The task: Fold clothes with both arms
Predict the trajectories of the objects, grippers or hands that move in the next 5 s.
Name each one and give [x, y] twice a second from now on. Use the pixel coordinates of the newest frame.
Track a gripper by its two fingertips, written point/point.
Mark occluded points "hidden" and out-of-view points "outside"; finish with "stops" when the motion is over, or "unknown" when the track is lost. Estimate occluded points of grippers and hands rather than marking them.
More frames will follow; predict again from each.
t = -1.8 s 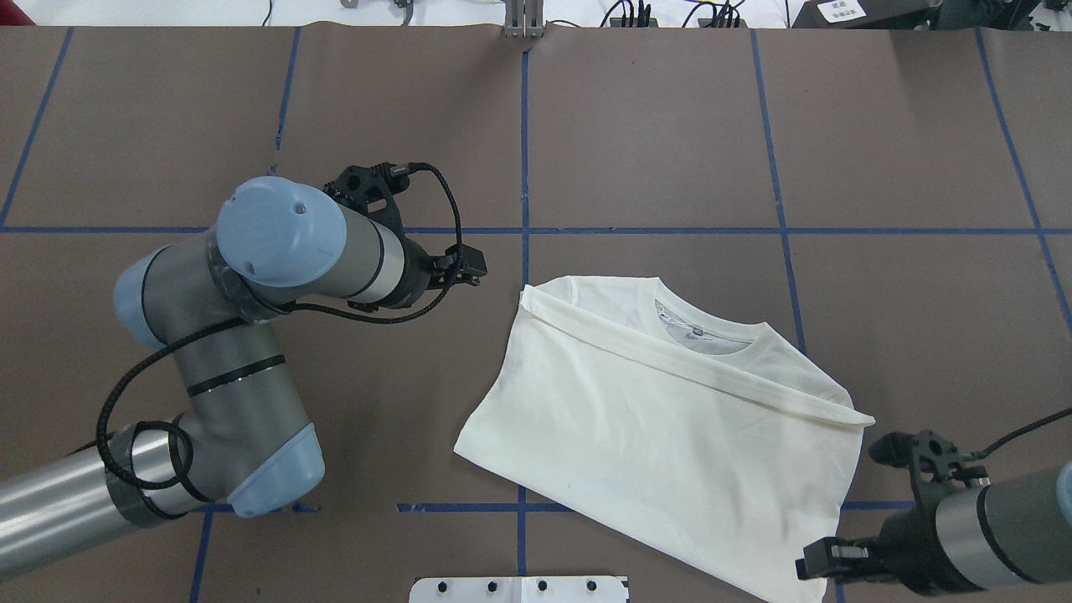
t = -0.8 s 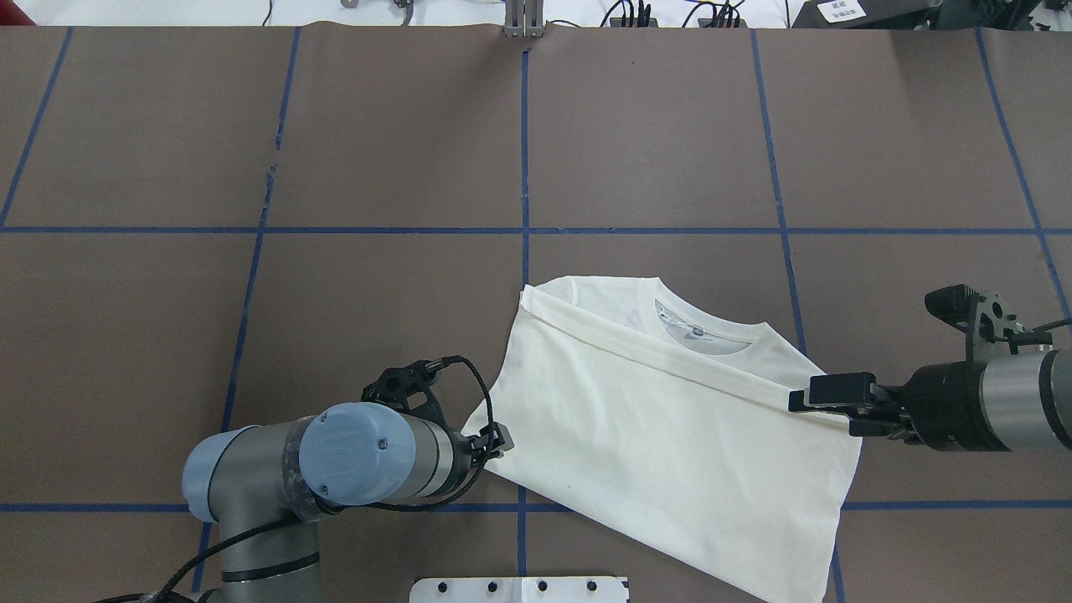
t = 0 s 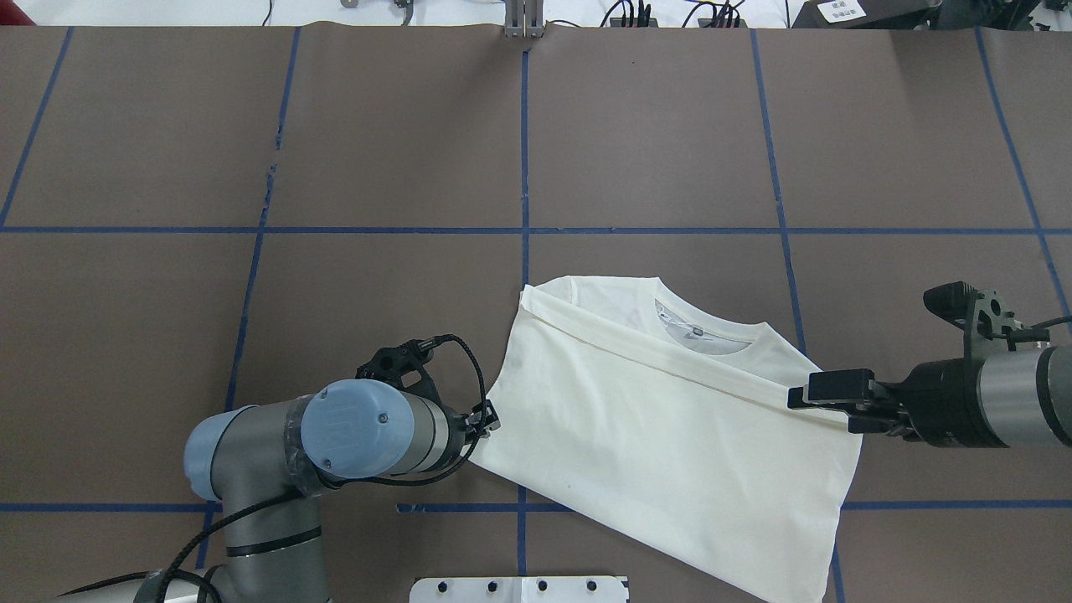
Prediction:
white T-shirt: [670, 422] [670, 422] [658, 414] [599, 376] [559, 319] [540, 292] [534, 281] stops
robot's left gripper: [446, 451]/[485, 430] [466, 445]/[474, 441] [461, 399]/[462, 398] [432, 261]/[434, 261] [440, 166]/[441, 165] [451, 129]/[453, 128] [447, 124]/[449, 123] [444, 125]/[490, 110] [400, 163]/[460, 151] [376, 228]/[442, 219] [374, 258]/[441, 251]
robot's right gripper: [790, 399]/[846, 422] [791, 399]/[846, 421] [793, 390]/[848, 413] [792, 380]/[847, 403] [783, 371]/[837, 395] [780, 370]/[834, 393] [765, 361]/[818, 385] [760, 361]/[814, 384] [711, 361]/[774, 375] [617, 371]/[686, 375] [591, 396]/[658, 394]

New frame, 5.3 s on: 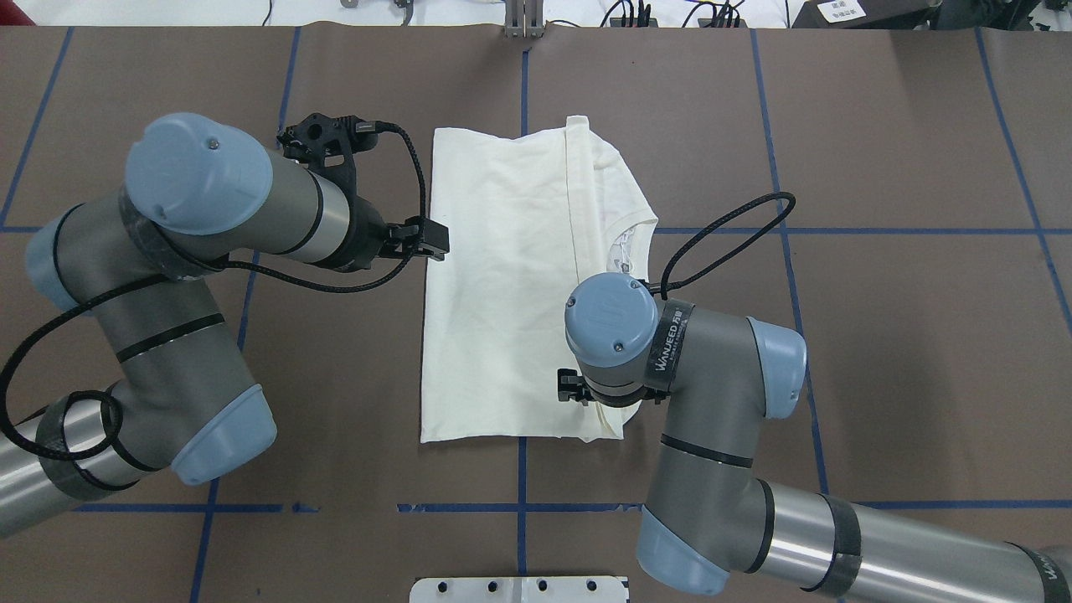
robot's left gripper: [372, 260]/[439, 252] [371, 261]/[438, 254] [372, 261]/[438, 254] [373, 263]/[440, 256] [378, 271]/[445, 265] [384, 279]/[450, 273] [385, 279]/[451, 273] [389, 317]/[452, 305] [406, 409]/[466, 386] [409, 433]/[459, 413] [410, 432]/[450, 415]
robot's right gripper: [588, 400]/[653, 398] [592, 409]/[656, 406] [600, 412]/[664, 408] [611, 407]/[675, 403] [632, 390]/[695, 385] [639, 372]/[704, 367] [632, 335]/[697, 327] [615, 313]/[683, 305] [619, 325]/[693, 319] stops

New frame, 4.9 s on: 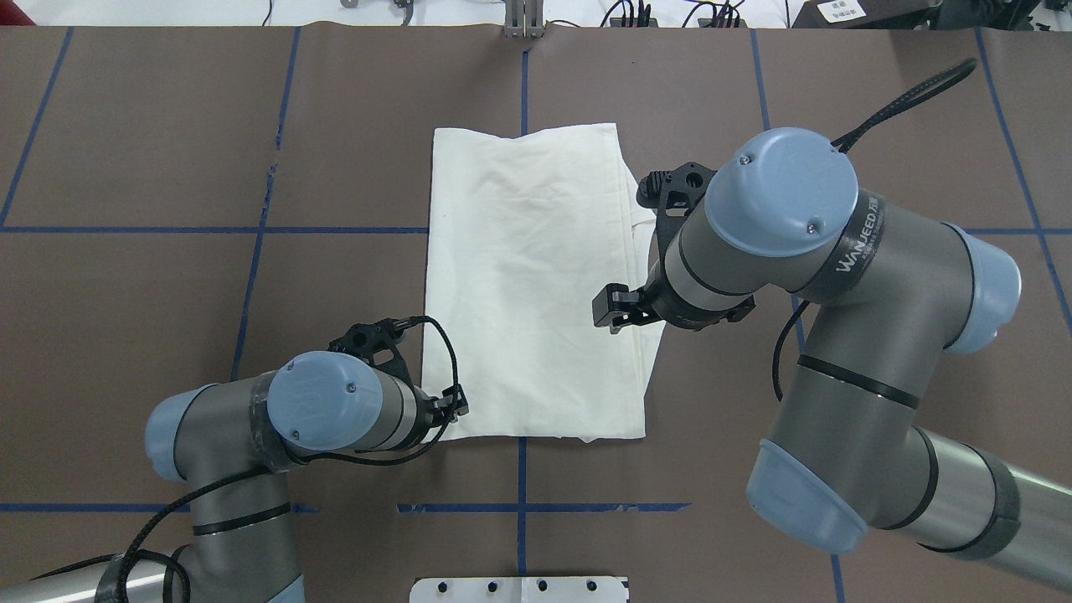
robot's left gripper: [411, 432]/[451, 415] [412, 432]/[446, 418] [414, 435]/[445, 422] [422, 435]/[439, 428] [436, 443]/[437, 442] [439, 440]/[440, 440] [436, 420]/[438, 419] [433, 411]/[434, 410] stops
robot's right gripper: [615, 326]/[690, 323] [615, 325]/[690, 322] [616, 325]/[691, 322] [617, 324]/[692, 321] [618, 324]/[693, 321] [617, 334]/[692, 338] [591, 369]/[662, 390] [577, 379]/[639, 407] [589, 397]/[649, 426] [592, 410]/[652, 439] [591, 410]/[650, 438]

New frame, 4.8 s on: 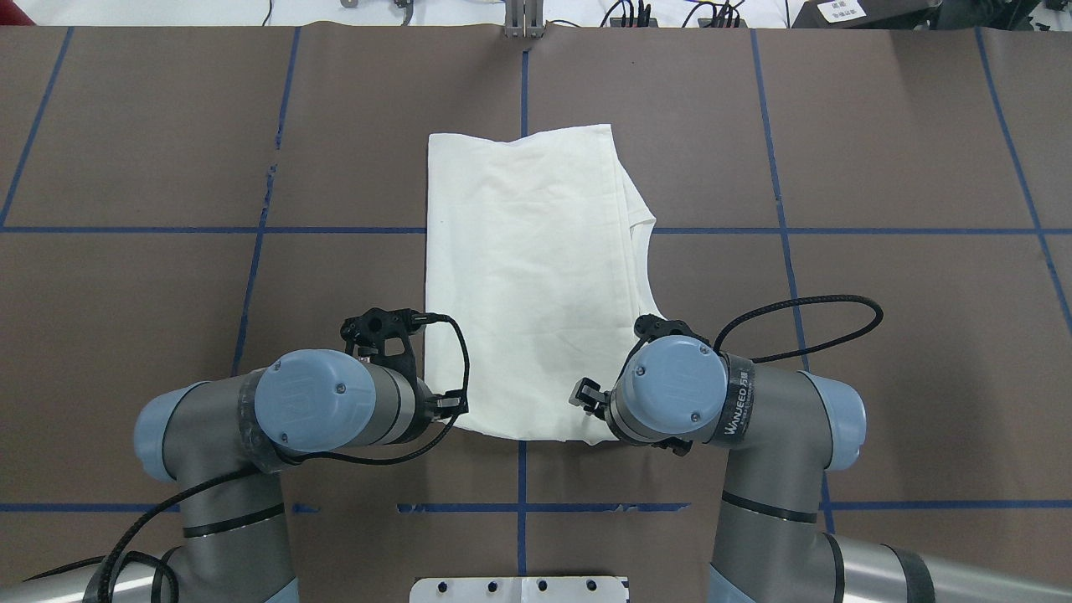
white T-shirt: [538, 288] [538, 288] [538, 288] [538, 288] [538, 288] [539, 290] [538, 300] [531, 340] [524, 380] [525, 365] [528, 336]
robot's left gripper: [437, 411]/[438, 411] [436, 410]/[438, 410] [436, 409]/[438, 409] [436, 410]/[438, 409] [435, 410]/[437, 410] [435, 409]/[436, 409] [435, 411]/[437, 411] [428, 452]/[430, 452] [418, 547]/[420, 547] [428, 496]/[430, 496] [436, 344]/[438, 343]
robot's right gripper: [593, 410]/[652, 439] [592, 410]/[650, 438] [596, 410]/[653, 438] [603, 414]/[647, 436] [609, 419]/[635, 431] [617, 416]/[620, 418] [611, 408]/[614, 409] [615, 437]/[618, 438] [601, 493]/[605, 495] [599, 439]/[602, 440] [597, 331]/[600, 333]

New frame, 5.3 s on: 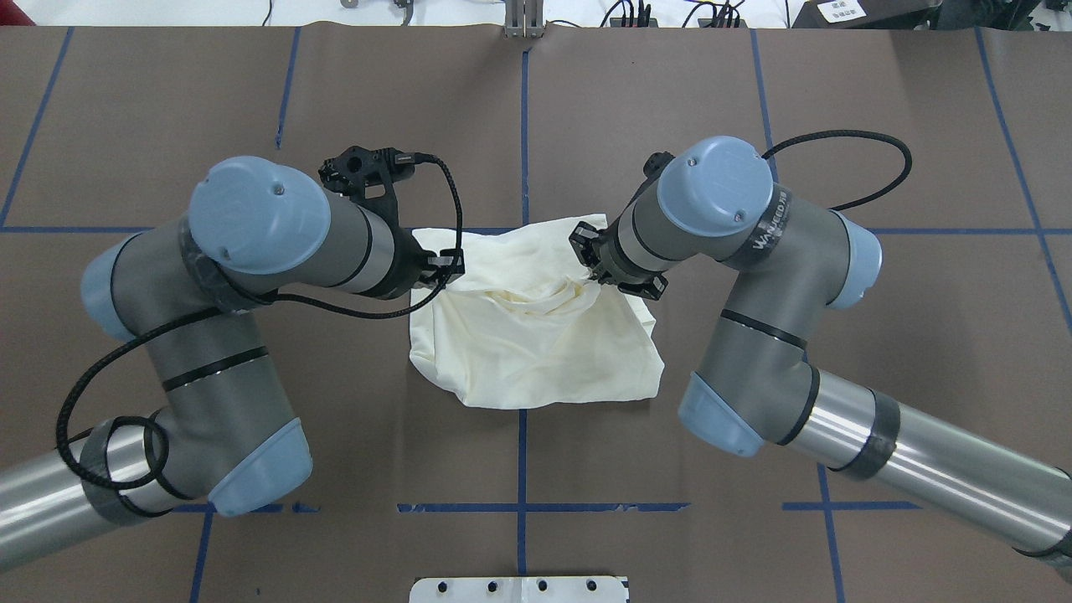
white T-shirt: [531, 317] [529, 305] [526, 296] [526, 291] [526, 291] [526, 291] [526, 291] [526, 291] [526, 292] [525, 299] [523, 322]
robot's left gripper: [439, 283]/[441, 282] [448, 238]/[449, 237] [442, 211]/[443, 211] [419, 188]/[442, 183] [383, 196]/[437, 185] [412, 247]/[459, 227] [431, 273]/[474, 252] [452, 305]/[496, 285] [451, 343]/[494, 324] [454, 377]/[499, 359] [445, 428]/[490, 414]
robot's right gripper: [594, 279]/[597, 281] [590, 242]/[593, 244] [590, 224]/[606, 236] [605, 178]/[651, 213] [641, 150]/[692, 184] [699, 136]/[755, 163] [720, 126]/[778, 151] [723, 122]/[783, 146] stops

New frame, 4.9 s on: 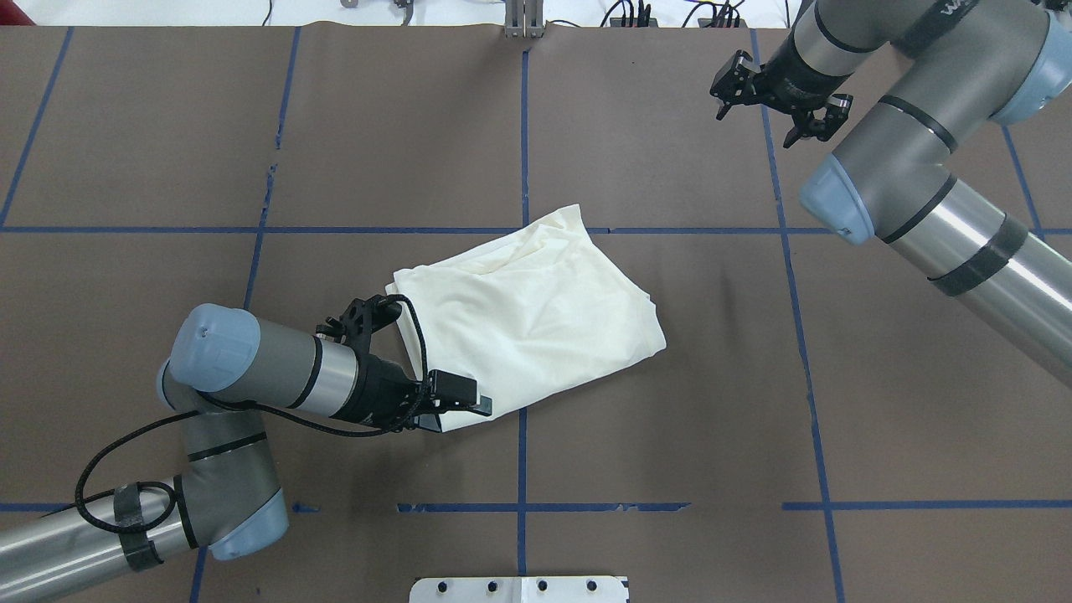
robot's left gripper: [447, 422]/[492, 407] [412, 395]/[455, 382] [273, 221]/[321, 218] [68, 91]/[134, 111] outside outside outside outside outside outside outside
robot's right gripper: [722, 116]/[783, 141] [732, 110]/[794, 134] [819, 123]/[885, 135] [972, 177]/[1041, 175] outside outside outside outside outside outside outside

